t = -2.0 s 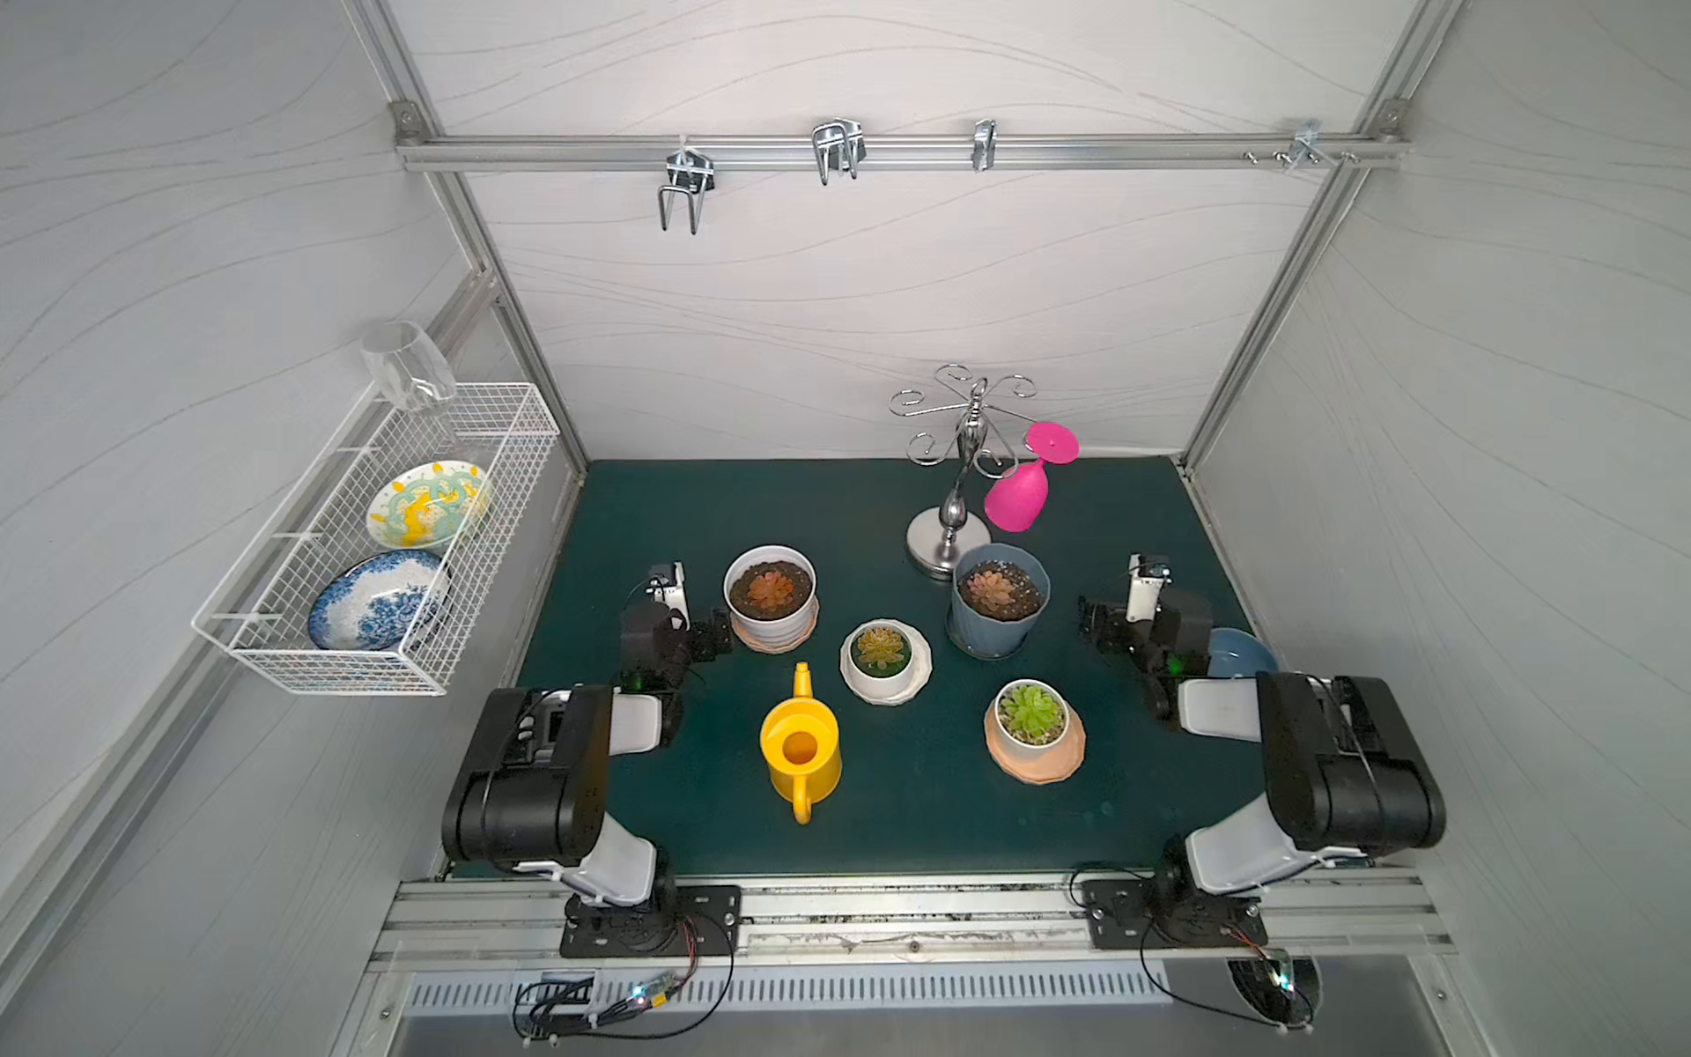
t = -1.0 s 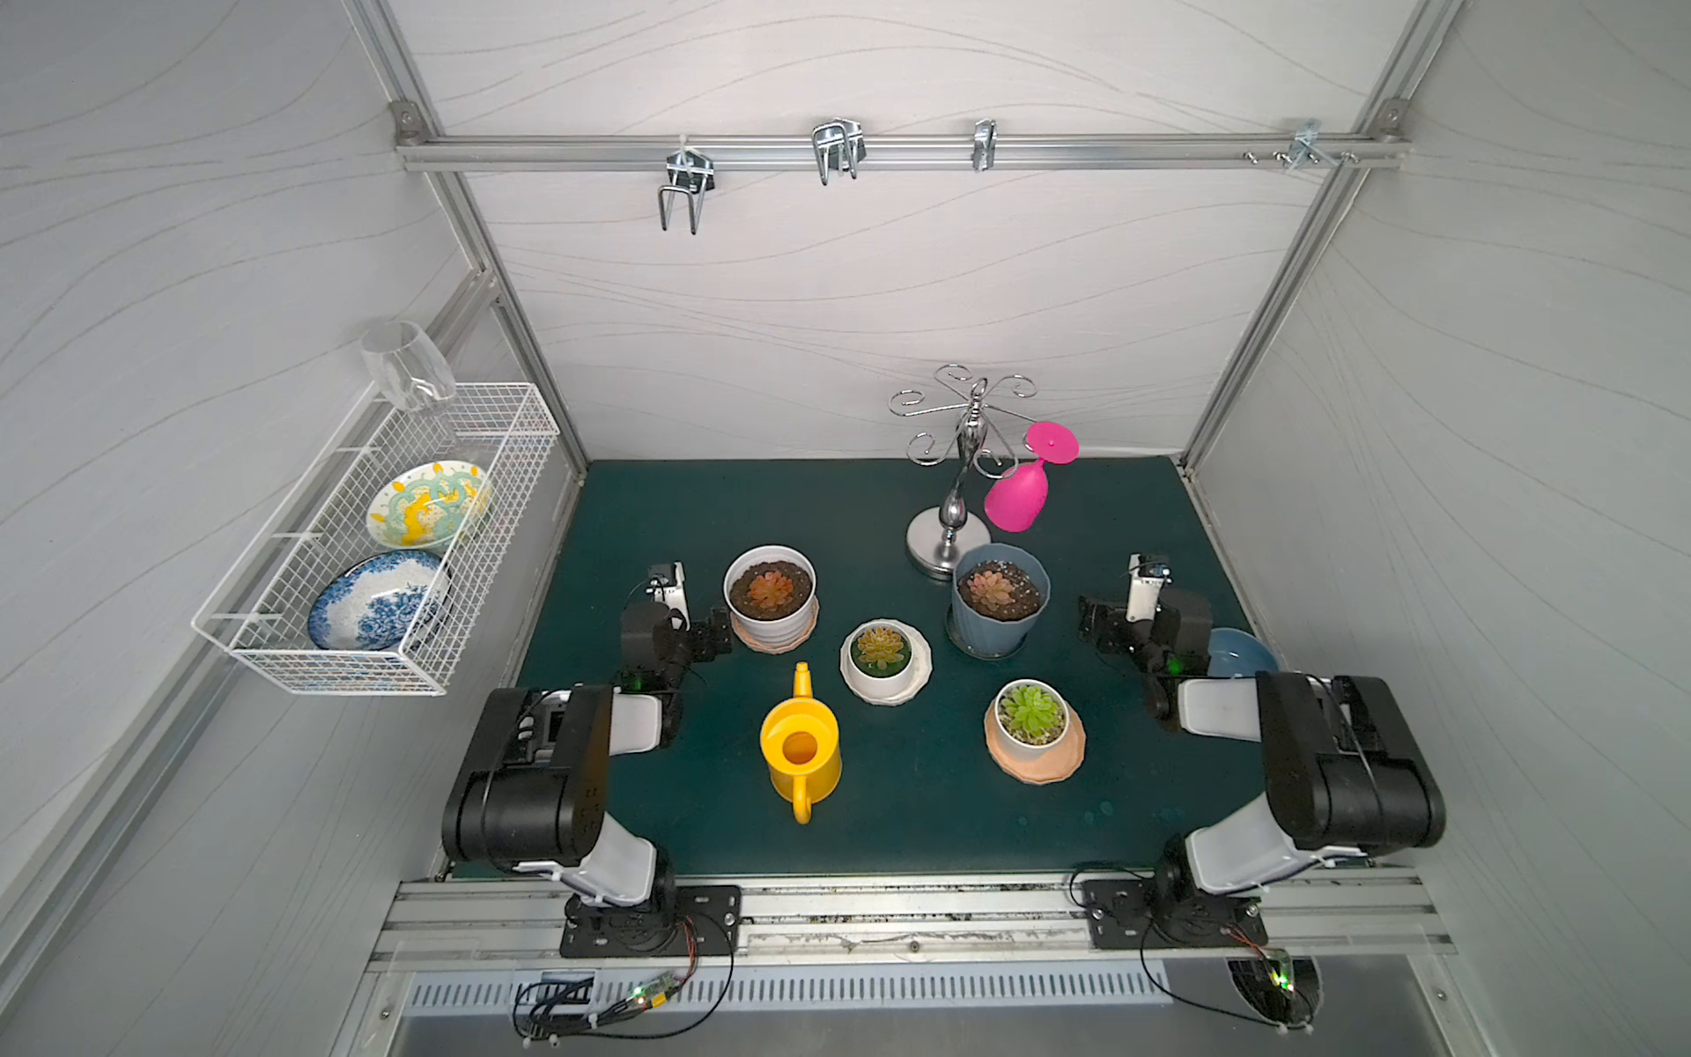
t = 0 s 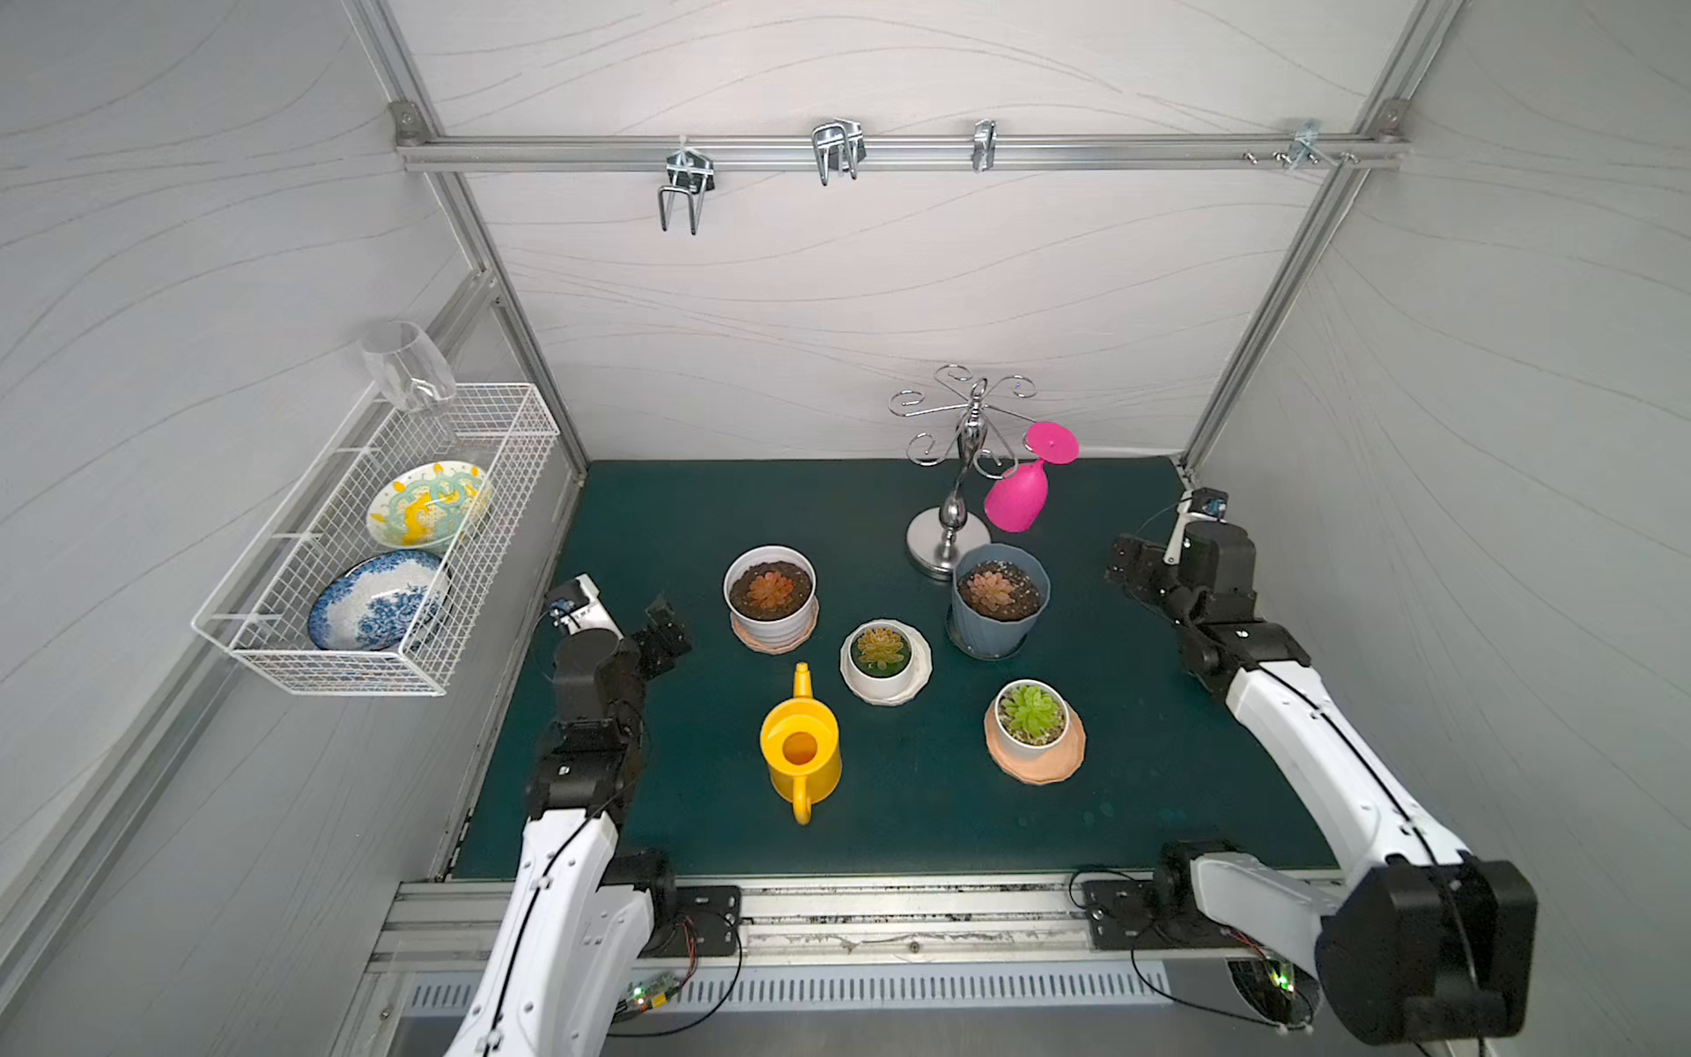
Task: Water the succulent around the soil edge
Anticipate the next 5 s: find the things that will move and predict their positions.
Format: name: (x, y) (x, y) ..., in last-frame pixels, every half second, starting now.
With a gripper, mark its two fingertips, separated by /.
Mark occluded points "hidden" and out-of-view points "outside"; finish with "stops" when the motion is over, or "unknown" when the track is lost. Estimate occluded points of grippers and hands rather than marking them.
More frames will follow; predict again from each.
yellow watering can: (801, 745) (801, 745) (801, 745) (801, 745) (801, 745) (801, 745) (801, 745) (800, 744) (795, 737) (785, 724) (785, 706)
left gripper: (555, 592)/(584, 579) (548, 623)/(586, 610) (602, 618)/(642, 610) (671, 605)/(710, 604) (740, 592)/(779, 597) (760, 680)/(793, 687) (792, 710)/(819, 714) (784, 726)/(809, 728) (753, 721)/(774, 721) (745, 716)/(769, 716) (732, 695)/(758, 695)

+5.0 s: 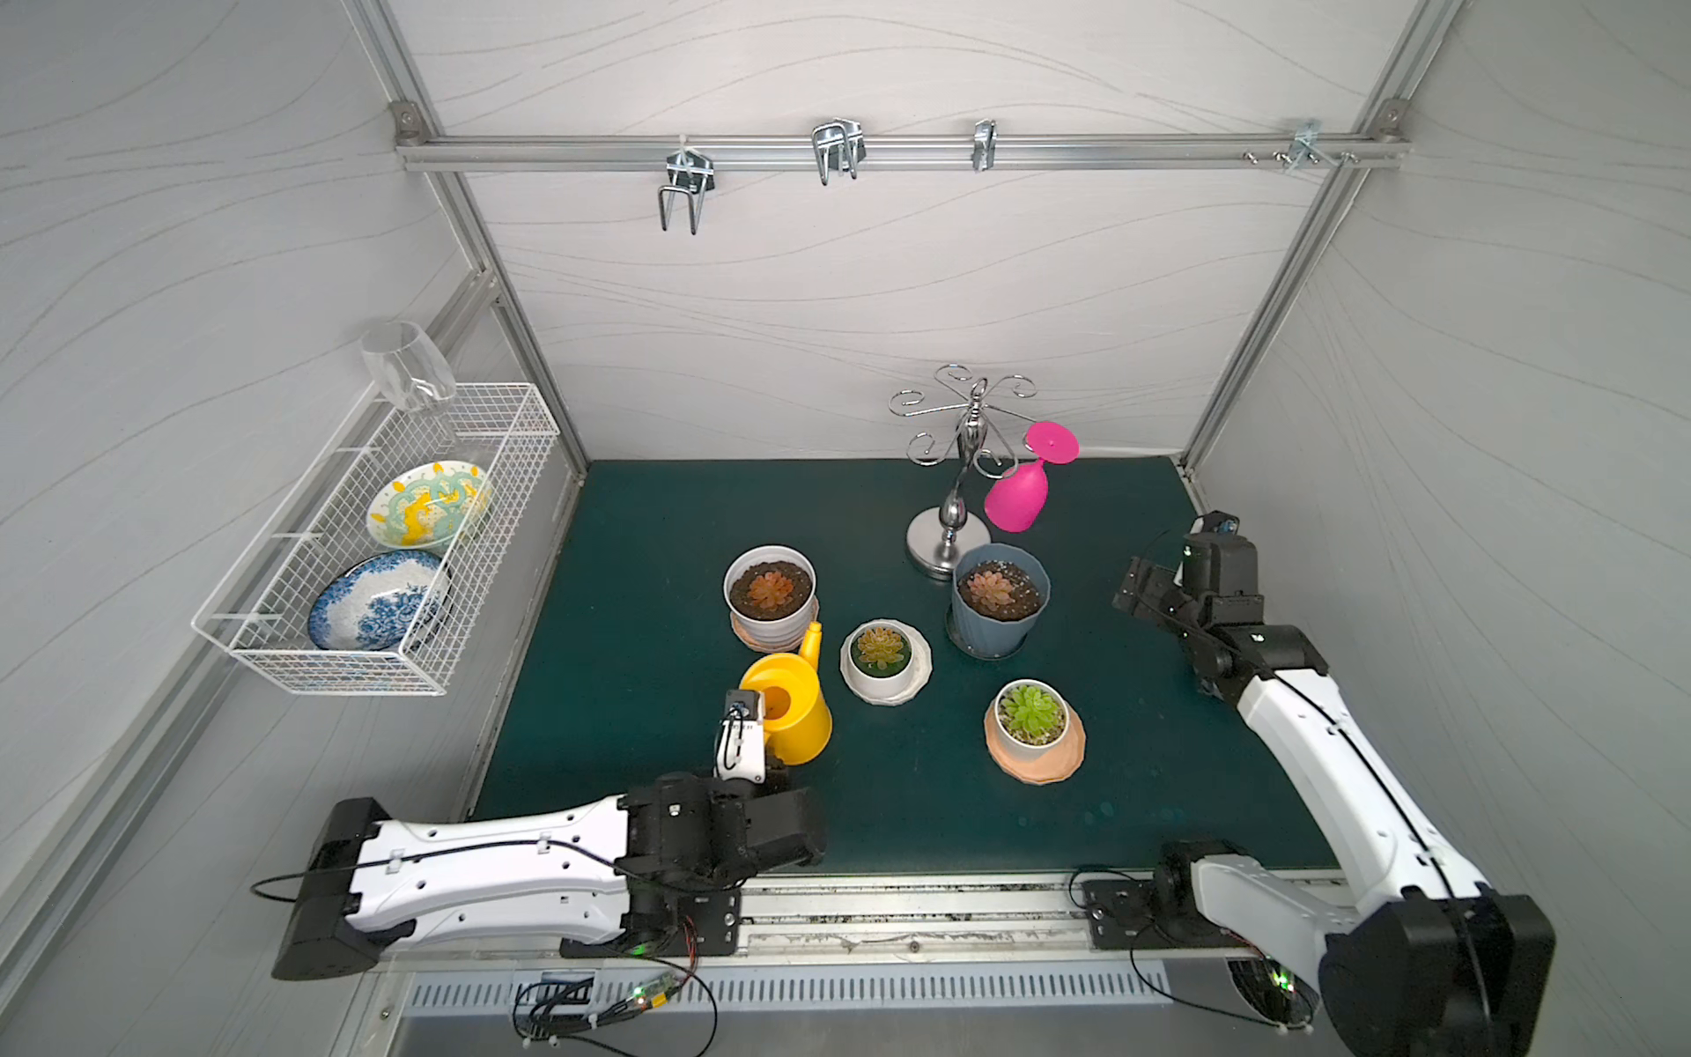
yellow watering can: (785, 706) (756, 666) (750, 613) (735, 587) (702, 604) (684, 614) (685, 617) (685, 624) (679, 638) (684, 654) (700, 660)
left gripper: (732, 695)/(758, 695) (671, 661)/(703, 663) (695, 581)/(719, 587) (679, 531)/(700, 536) (672, 553)/(691, 561) (666, 566)/(685, 574) (670, 569)/(688, 577) (674, 573)/(693, 581) (668, 588)/(687, 596) (675, 602)/(693, 611) (693, 607)/(711, 618)
right gripper: (1194, 518)/(1234, 518) (1192, 518)/(1231, 518) (1192, 518)/(1231, 518) (1197, 518)/(1236, 518) (1197, 518)/(1236, 518) (1200, 518)/(1240, 518) (1215, 519)/(1255, 519) (1226, 523)/(1266, 526) stops

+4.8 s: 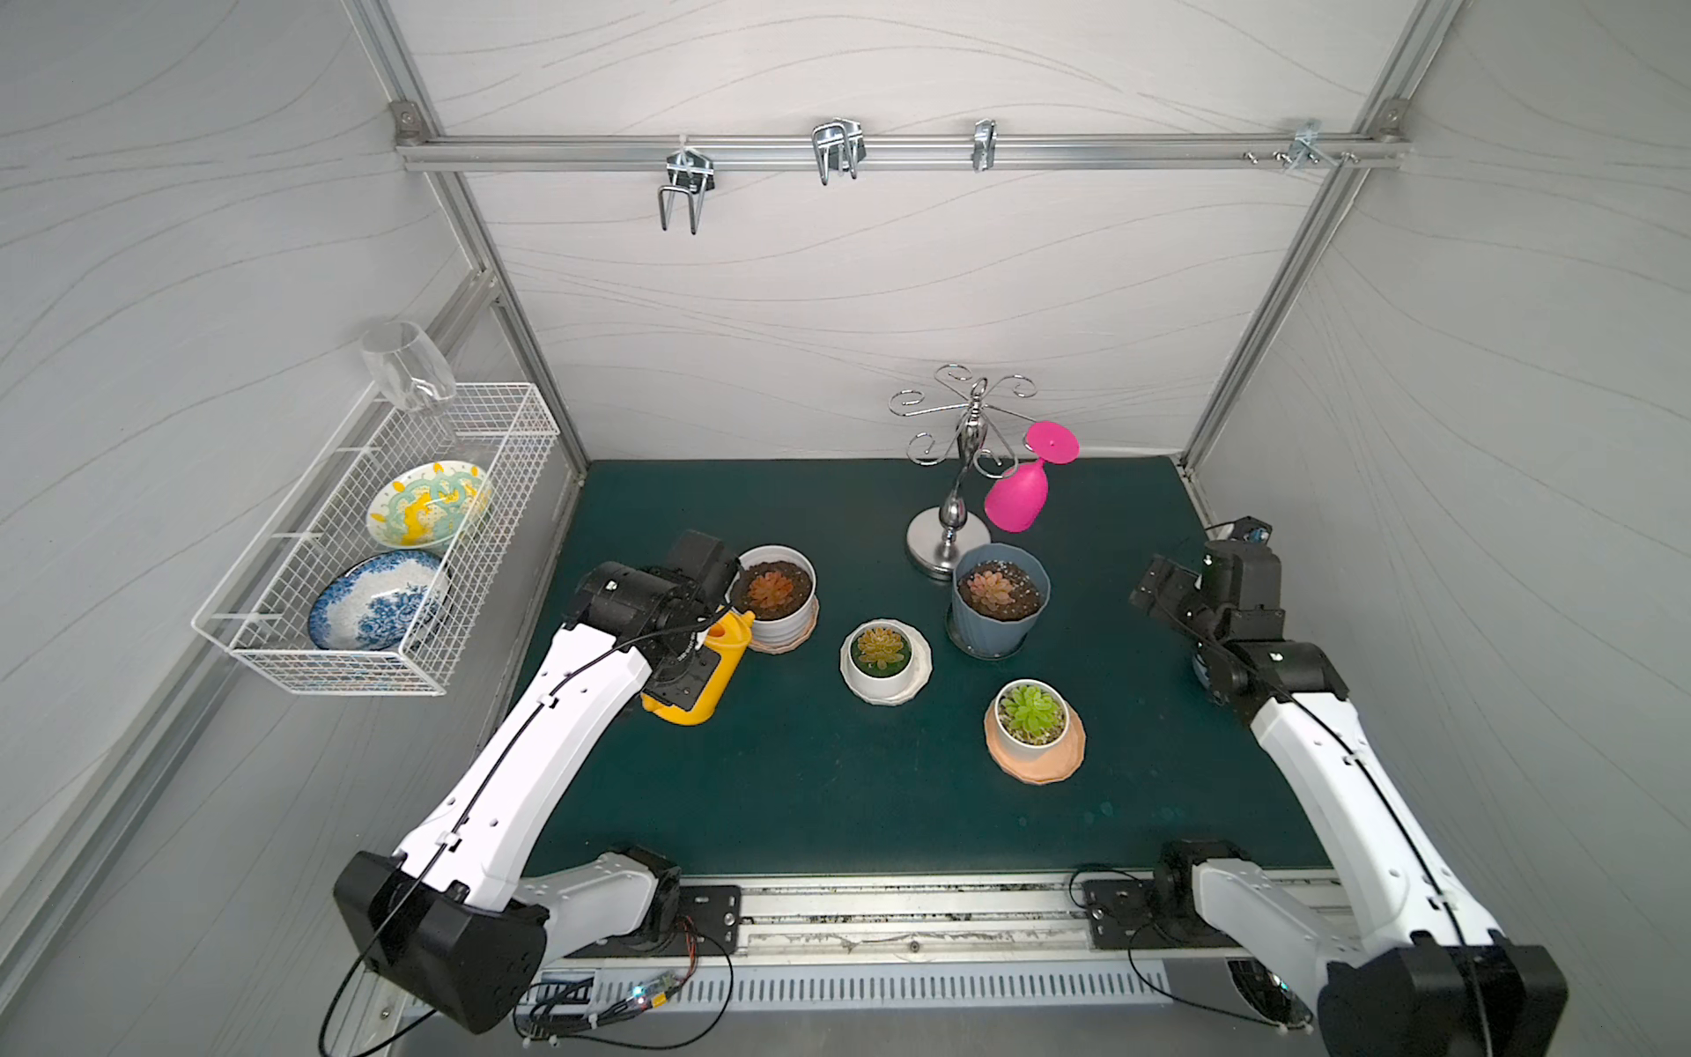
yellow watering can: (692, 663) (711, 655) (729, 624) (731, 605) (716, 597) (699, 604) (689, 618) (681, 638) (694, 651) (716, 637) (743, 604)
left gripper: (684, 610)/(703, 621) (705, 602)/(724, 613) (732, 568)/(750, 579) (738, 549)/(756, 560) (722, 540)/(741, 551) (704, 545)/(723, 556) (694, 560)/(713, 570) (684, 580)/(702, 590) (701, 592)/(719, 603) (729, 581)/(748, 592) (763, 550)/(781, 561)

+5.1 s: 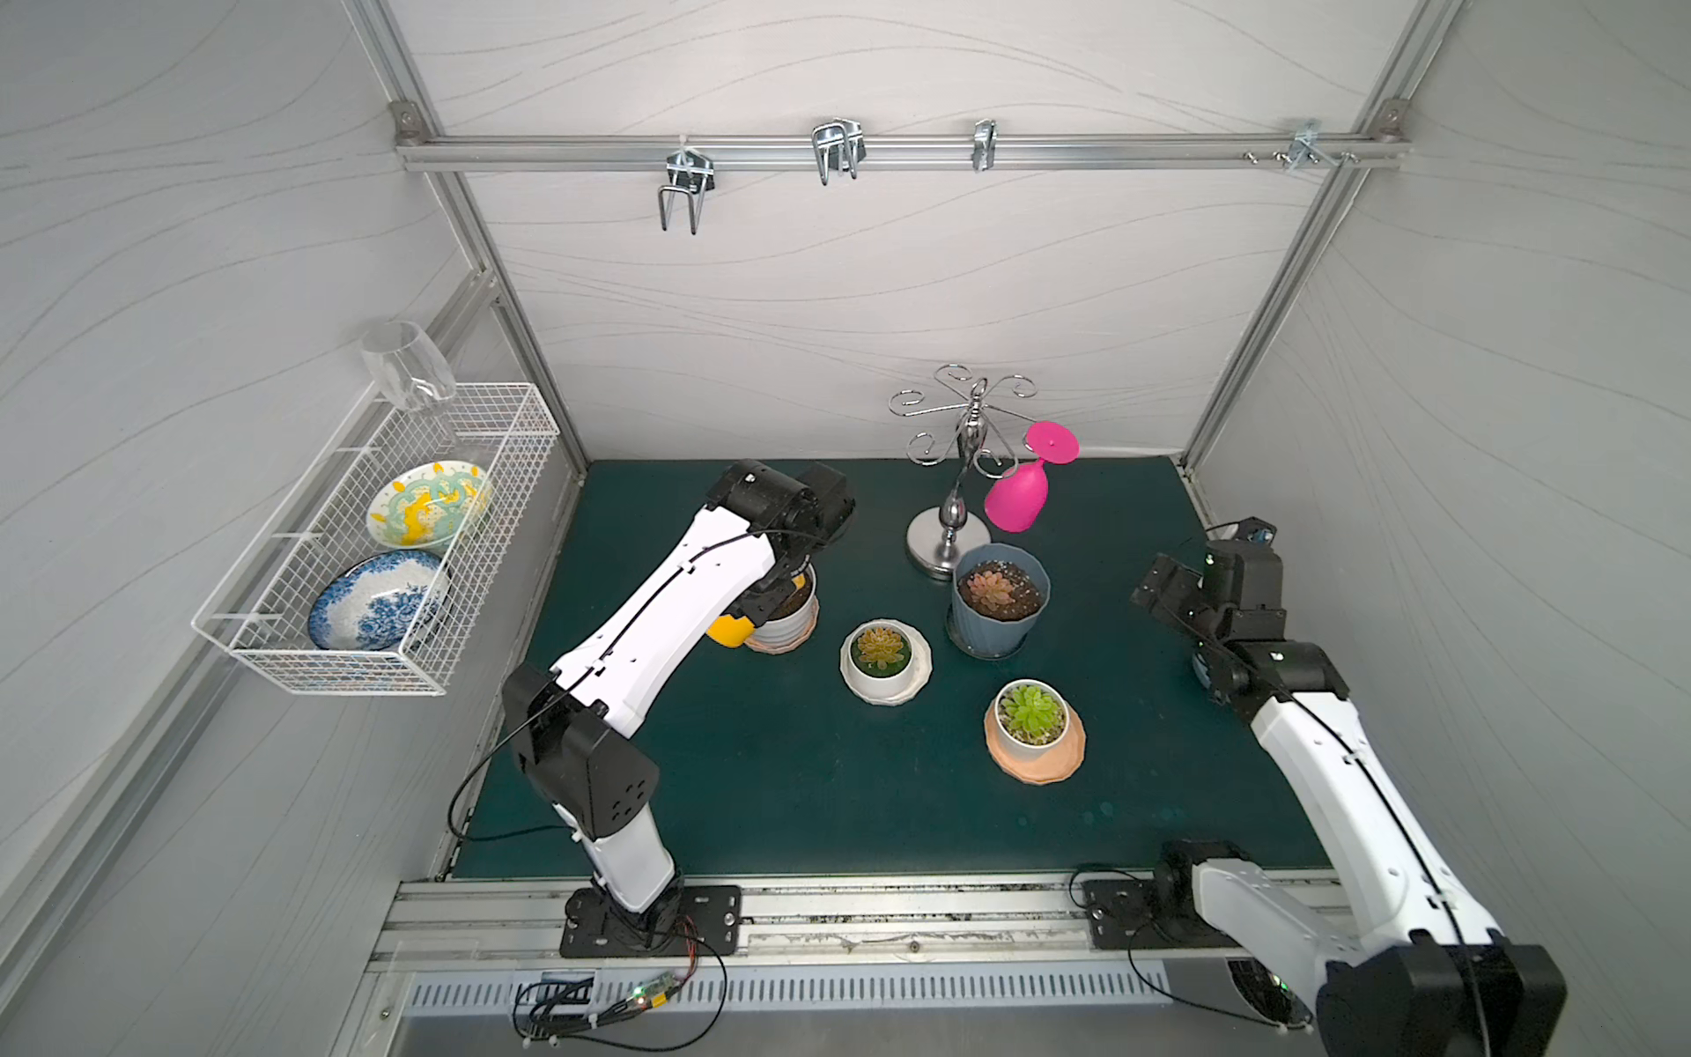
yellow watering can: (750, 595) (750, 585) (728, 598) (707, 614) (701, 629) (715, 635) (743, 627) (754, 616) (764, 627) (784, 668) (797, 699)
left gripper: (771, 542)/(790, 552) (773, 534)/(792, 544) (750, 544)/(768, 555) (729, 558)/(747, 569) (723, 574)/(741, 585) (739, 583)/(758, 594) (770, 578)/(789, 588) (778, 567)/(796, 577) (764, 574)/(782, 586) (763, 616)/(779, 632) (782, 649)/(798, 665)

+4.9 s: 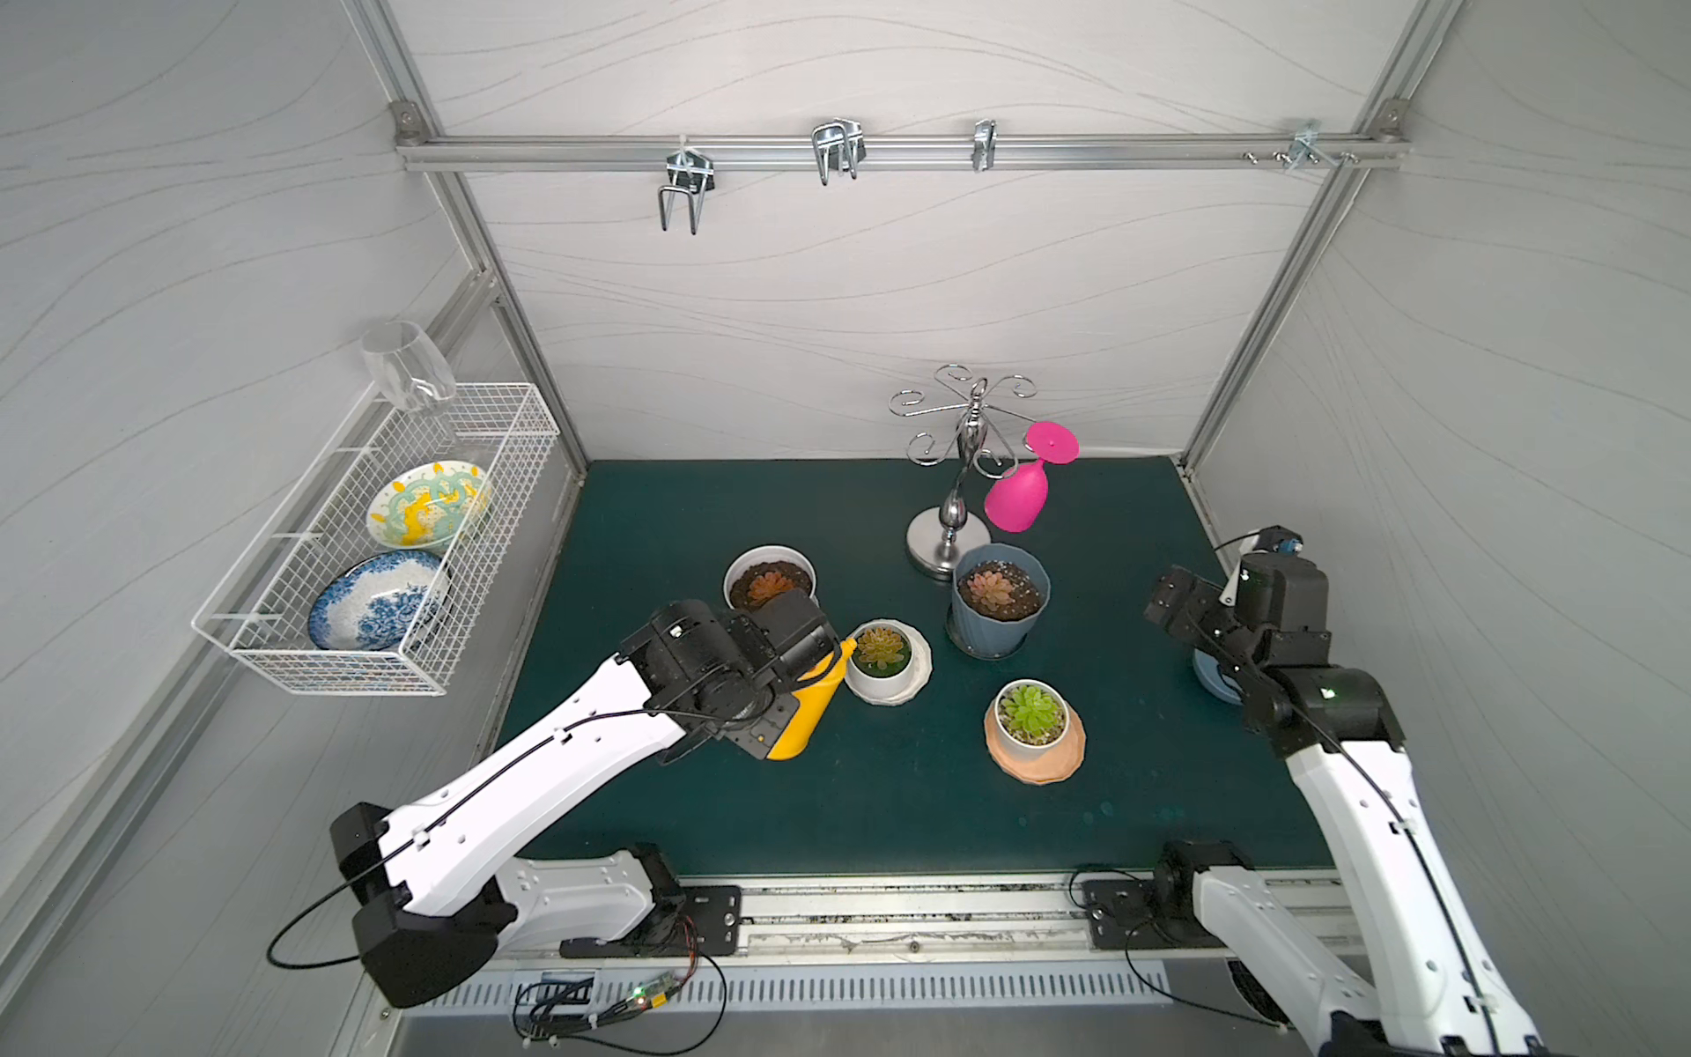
yellow watering can: (795, 698) (801, 702) (807, 706) (814, 707) (831, 714) (846, 712) (850, 699) (838, 691) (811, 693) (789, 698) (790, 707)
left gripper: (777, 647)/(793, 663) (797, 655)/(813, 671) (815, 661)/(831, 676) (825, 662)/(841, 678) (846, 669)/(861, 685) (865, 667)/(880, 683) (869, 655)/(885, 671) (857, 647)/(873, 663) (827, 647)/(843, 663) (802, 649)/(817, 665) (799, 657)/(815, 673)

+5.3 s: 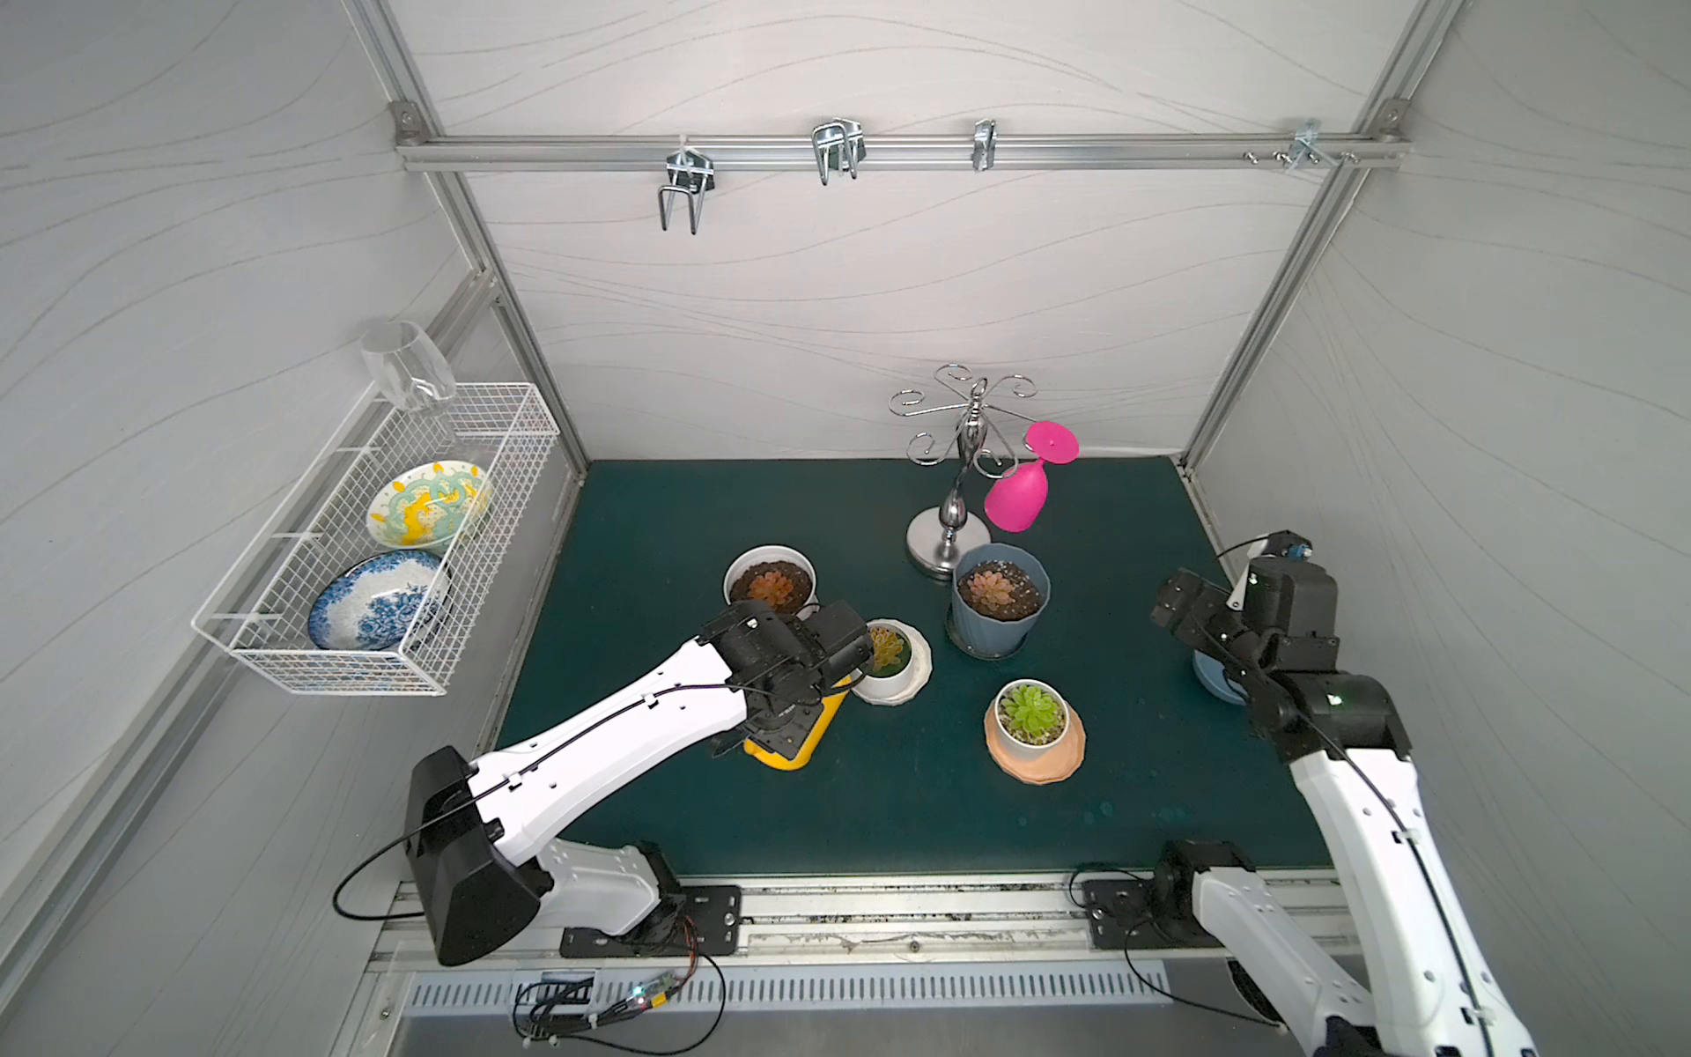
yellow watering can: (793, 711) (806, 721) (830, 716) (880, 654) (914, 595) (920, 568) (908, 563) (906, 564) (913, 568) (921, 573) hidden
left gripper: (801, 661)/(816, 676) (814, 674)/(830, 690) (840, 669)/(856, 684) (878, 602)/(894, 618) (908, 542)/(924, 558) (920, 516)/(936, 532) (916, 514)/(932, 530) (918, 518)/(934, 534) (929, 526)/(945, 542) (941, 535)/(957, 551) (958, 551)/(974, 567)

